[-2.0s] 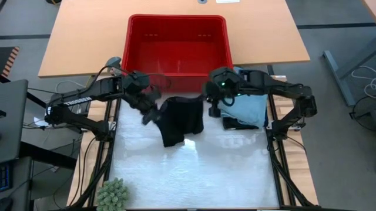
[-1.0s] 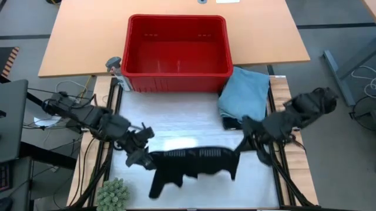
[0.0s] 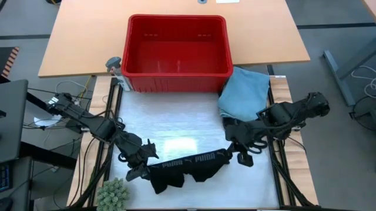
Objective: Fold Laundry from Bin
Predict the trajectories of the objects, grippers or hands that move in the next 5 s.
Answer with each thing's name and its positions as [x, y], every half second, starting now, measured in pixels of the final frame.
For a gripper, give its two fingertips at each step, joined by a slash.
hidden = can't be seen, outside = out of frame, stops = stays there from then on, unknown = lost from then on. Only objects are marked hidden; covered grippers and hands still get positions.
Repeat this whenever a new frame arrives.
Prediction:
black boxer shorts: [185, 169] [186, 175] [186, 181] [187, 182] [189, 167] [188, 148] [179, 130] [182, 153] [183, 177] [185, 166] [183, 152]
robot's left gripper: [149, 180]/[149, 180] [146, 181]/[146, 181] [147, 200]/[147, 200] [144, 189]/[144, 189] [153, 167]/[153, 167] [159, 144]/[159, 144] [152, 124]/[152, 124] [147, 149]/[147, 149] [137, 182]/[137, 182] [141, 168]/[141, 168] [145, 139]/[145, 139]
robot's right gripper: [228, 153]/[228, 153] [229, 165]/[229, 165] [234, 185]/[234, 185] [226, 160]/[226, 160] [218, 134]/[218, 134] [213, 119]/[213, 119] [208, 107]/[208, 107] [229, 144]/[229, 143] [238, 159]/[238, 159] [219, 140]/[219, 140] [213, 120]/[213, 120]

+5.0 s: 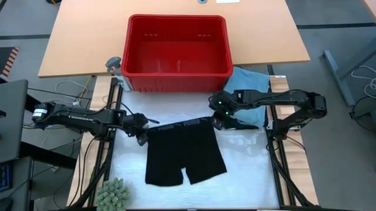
black boxer shorts: [183, 151] [179, 146] [175, 145] [172, 145] [172, 145] [172, 145] [172, 145] [172, 145] [172, 144] stops
robot's left gripper: [145, 137]/[145, 137] [146, 132]/[148, 136] [143, 122]/[147, 130] [147, 137]/[150, 142] [148, 158]/[148, 159] [154, 177]/[154, 177] [153, 180]/[153, 180] [152, 179]/[152, 179] [154, 183]/[154, 183] [153, 172]/[153, 172] [151, 164]/[151, 164]
robot's right gripper: [213, 119]/[213, 119] [211, 119]/[213, 115] [194, 118]/[196, 114] [195, 126]/[196, 122] [179, 117]/[179, 116] [158, 125]/[158, 125] [144, 135]/[144, 135] [141, 131]/[141, 131] [147, 133]/[147, 133] [150, 127]/[150, 127] [151, 127]/[151, 127]

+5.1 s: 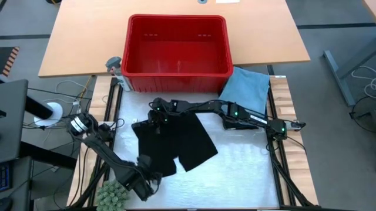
robot's left gripper: [151, 168]/[151, 168] [150, 167]/[150, 167] [150, 162]/[150, 162] [157, 171]/[157, 171] [155, 159]/[155, 159] [137, 122]/[137, 122] [125, 125]/[132, 127] [135, 129]/[142, 128] [134, 133]/[142, 130] [130, 132]/[137, 129] [134, 132]/[142, 129]
robot's right gripper: [151, 126]/[151, 126] [151, 124]/[151, 124] [151, 125]/[151, 125] [152, 124]/[152, 124] [154, 123]/[153, 122] [176, 118]/[176, 117] [193, 104]/[193, 103] [200, 102]/[200, 101] [205, 104]/[205, 104] [207, 101]/[207, 100] [207, 104]/[206, 103]

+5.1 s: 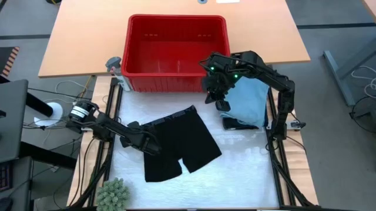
robot's left gripper: [135, 132]/[142, 129] [141, 129]/[142, 129] [138, 126]/[138, 126] [139, 125]/[140, 125] [141, 125]/[141, 125] [142, 125]/[142, 125] [140, 127]/[140, 127] [142, 128]/[142, 128] [146, 132]/[146, 132] [152, 133]/[152, 133] [150, 133]/[150, 133]
robot's right gripper: [206, 105]/[206, 104] [204, 115]/[204, 115] [194, 144]/[194, 144] [168, 171]/[168, 171] [159, 171]/[159, 171] [170, 170]/[170, 170] [179, 175]/[179, 175] [180, 176]/[180, 175] [190, 148]/[190, 147] [184, 125]/[184, 125] [177, 128]/[177, 128]

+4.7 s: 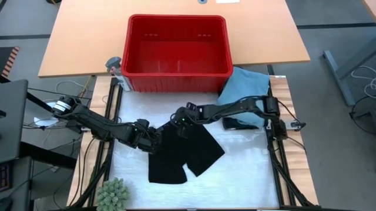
black boxer shorts: [180, 147] [176, 146] [171, 145] stops
robot's left gripper: [152, 133]/[152, 133] [148, 131]/[148, 131] [144, 125]/[144, 125] [144, 122]/[144, 122] [146, 124]/[147, 124] stops
robot's right gripper: [179, 122]/[179, 122] [172, 130]/[172, 130] [161, 130]/[161, 129] [175, 137]/[175, 136] [149, 178]/[149, 174] [143, 180]/[144, 168] [139, 168]/[139, 157] [138, 171]/[139, 160] [140, 171]/[140, 160] [147, 173]/[146, 163] [149, 170]/[149, 167]

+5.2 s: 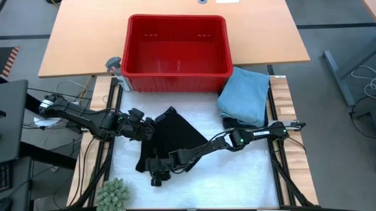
black boxer shorts: [170, 144] [171, 144] [173, 144] [176, 142] [180, 140] [185, 138] [188, 137] [191, 135] [194, 132] [196, 131] [199, 130]
robot's left gripper: [147, 124]/[147, 124] [146, 124]/[146, 124] [146, 124]/[146, 124] [146, 124]/[146, 124] [151, 122]/[151, 122] [157, 118]/[157, 118] [164, 121]/[165, 121] [165, 114]/[165, 114] [170, 110]/[170, 110] [175, 108]/[175, 108] [179, 107]/[179, 107]
robot's right gripper: [149, 169]/[149, 168] [143, 167]/[143, 167] [153, 172]/[153, 172] [161, 162]/[161, 162] [171, 158]/[171, 158] [183, 154]/[183, 154] [190, 154]/[190, 154] [191, 148]/[191, 147] [191, 144]/[192, 144] [193, 144]/[194, 144] [194, 142]/[194, 141]

